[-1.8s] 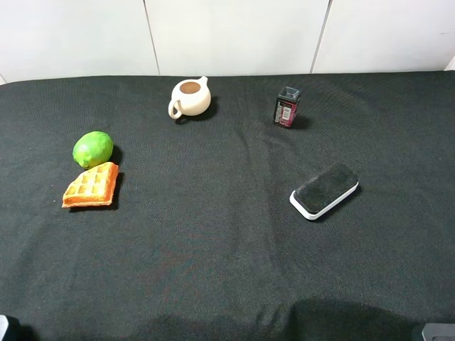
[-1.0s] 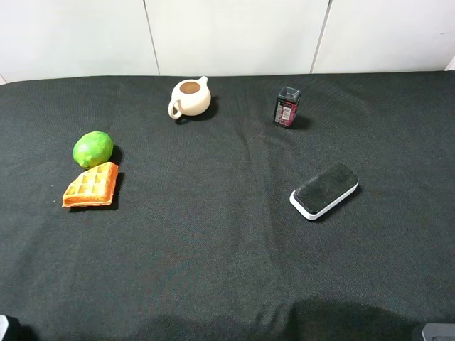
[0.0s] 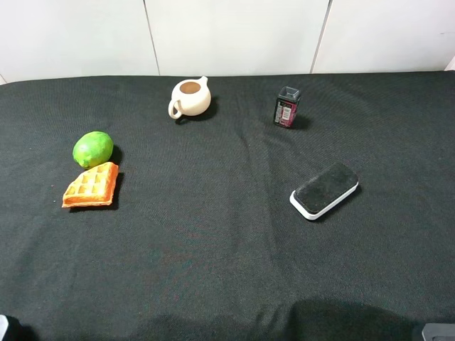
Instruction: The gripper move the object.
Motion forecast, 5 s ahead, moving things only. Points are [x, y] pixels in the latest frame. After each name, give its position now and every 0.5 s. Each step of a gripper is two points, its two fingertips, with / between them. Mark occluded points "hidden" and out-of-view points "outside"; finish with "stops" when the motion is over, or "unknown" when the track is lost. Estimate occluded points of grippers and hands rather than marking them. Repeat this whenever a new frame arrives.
black robot gripper: outside outside outside outside [0, 93]/[20, 94] [7, 74]/[55, 74] [61, 70]/[111, 72] [105, 71]/[150, 76] [130, 76]/[171, 81] [143, 81]/[183, 86] [150, 84]/[189, 90]

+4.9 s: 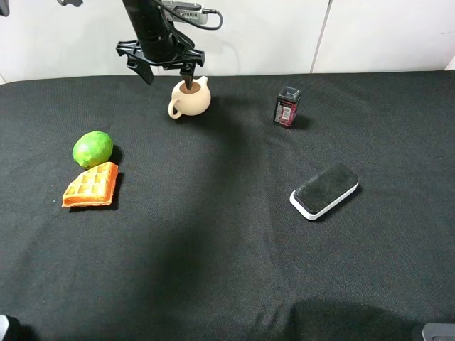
cream teapot: [191, 98] [191, 98] [191, 98] [191, 98] [191, 98] [192, 99] [192, 99] [188, 97] [183, 90] [178, 84] [180, 80]
black robot gripper: [150, 85]/[189, 90] [149, 86]/[188, 91] [153, 91]/[191, 97] [157, 93]/[194, 99] [160, 91]/[195, 98] [161, 97]/[197, 104] [167, 101]/[192, 106] [173, 99]/[180, 101] [169, 92]/[175, 94] [164, 85]/[171, 88] [166, 82]/[172, 84]

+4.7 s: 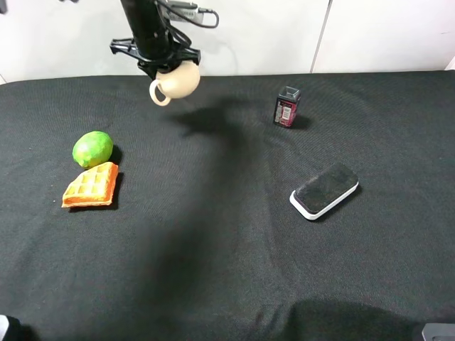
cream teapot: [176, 81] [184, 79] [191, 78] [200, 80] [214, 87] [240, 102] [262, 117] [267, 130] [267, 149] [266, 163] [263, 169]
black robot gripper: [162, 82]/[168, 85] [168, 81]/[175, 83] [174, 80]/[181, 82] [183, 81]/[190, 84] [197, 86]/[204, 90] [223, 99]/[230, 103] [243, 111]/[250, 115] [249, 123]/[256, 127] [250, 142]/[257, 147] [251, 157]/[258, 162] [248, 164]/[255, 169]

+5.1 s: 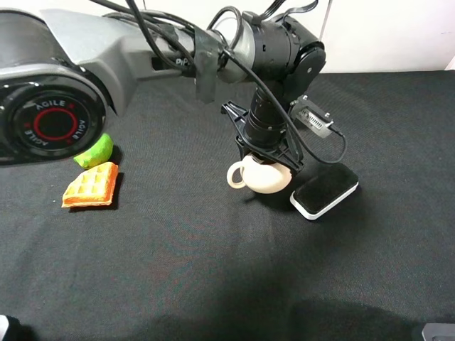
black robot gripper: [247, 168]/[255, 173] [247, 171]/[255, 176] [250, 170]/[257, 175] [248, 173]/[255, 178] [244, 171]/[258, 181] [235, 165]/[265, 186] [236, 155]/[272, 180] [250, 135]/[281, 158] [266, 92]/[304, 117] [271, 52]/[315, 74] [243, 39]/[291, 60]

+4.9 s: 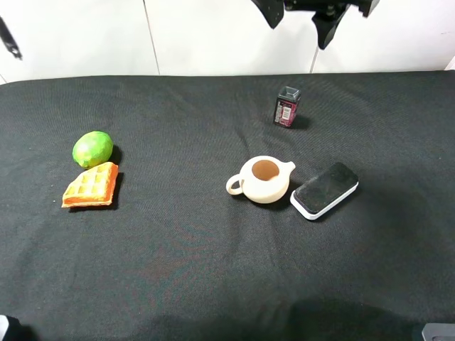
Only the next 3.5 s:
black robot gripper: [273, 28]/[322, 50] [147, 73]/[193, 92] [20, 117]/[63, 134] outside outside outside outside outside

